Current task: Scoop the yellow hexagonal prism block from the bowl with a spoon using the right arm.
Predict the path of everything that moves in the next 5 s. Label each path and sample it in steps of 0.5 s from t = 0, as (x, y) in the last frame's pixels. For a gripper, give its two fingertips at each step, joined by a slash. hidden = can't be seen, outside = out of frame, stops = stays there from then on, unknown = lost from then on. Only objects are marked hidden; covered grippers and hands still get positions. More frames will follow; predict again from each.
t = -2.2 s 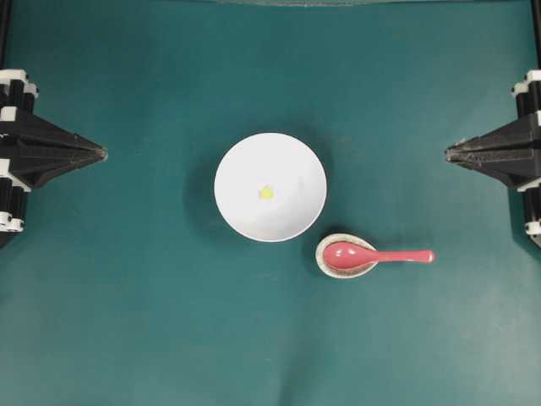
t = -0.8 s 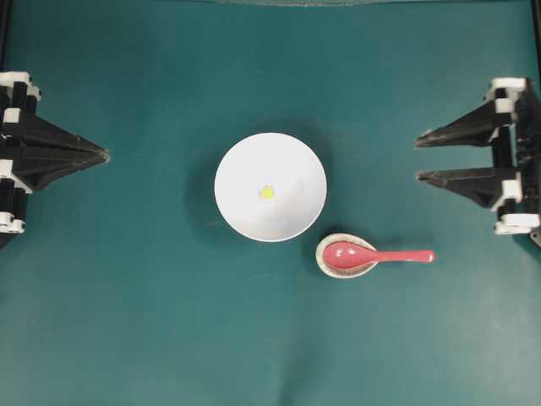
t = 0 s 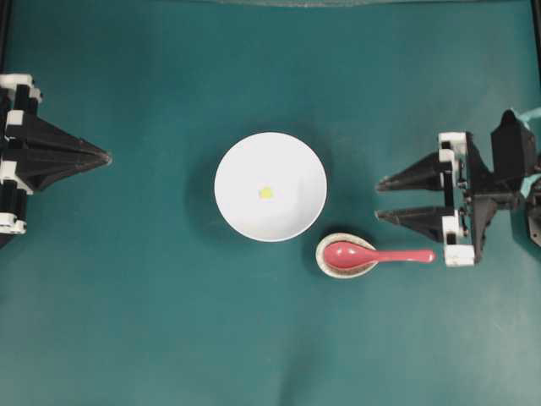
red spoon: (376, 255) (376, 255) (376, 255) (376, 255) (376, 255) (376, 255) (376, 256) (375, 258) (369, 250) (352, 234) (338, 209)
left gripper: (111, 156)/(111, 161) (111, 156)/(111, 161) (109, 156)/(109, 162) (104, 155)/(104, 161) (100, 154)/(100, 160) (98, 153)/(98, 159) (99, 153)/(99, 159) stops
right gripper: (377, 186)/(375, 215) (382, 224)/(381, 251) (384, 241)/(384, 267) (386, 244)/(386, 270) (386, 244)/(386, 270) (386, 246)/(385, 270) (385, 248)/(385, 268) (384, 250)/(385, 266) (379, 242)/(380, 258) (362, 225)/(362, 241) (351, 199)/(351, 214)

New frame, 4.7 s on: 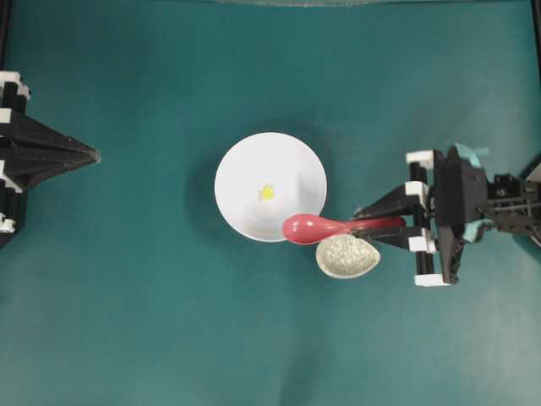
red spoon: (341, 227) (335, 194) (318, 189) (307, 189) (304, 185) (299, 185) (279, 188) (267, 187) (262, 182) (260, 176) (271, 163)
yellow hexagonal block: (266, 193) (266, 193) (266, 193) (266, 193) (265, 193) (260, 192) (243, 193) (233, 191) (229, 187) (226, 183) (230, 168)
right gripper: (352, 217)/(351, 233) (351, 183)/(351, 198) (333, 178)/(334, 191) (321, 178)/(322, 191) (319, 175)/(320, 188) (313, 174)/(314, 187) (292, 177)/(293, 190) (281, 176)/(283, 189) (275, 171)/(277, 184) (271, 165)/(272, 179) (280, 152)/(281, 166)

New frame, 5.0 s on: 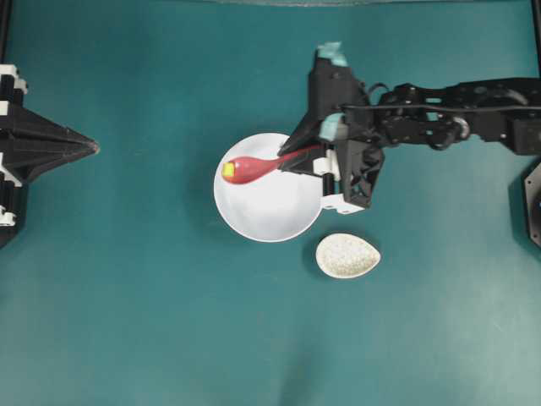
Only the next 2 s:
red spoon: (269, 164) (288, 149) (304, 155) (314, 160) (314, 162)
yellow hexagonal block: (228, 170) (244, 149) (259, 156) (268, 161) (269, 164)
right gripper: (278, 153)/(279, 167) (301, 139)/(299, 156) (316, 146)/(314, 163) (326, 152)/(324, 169) (326, 153)/(325, 171)

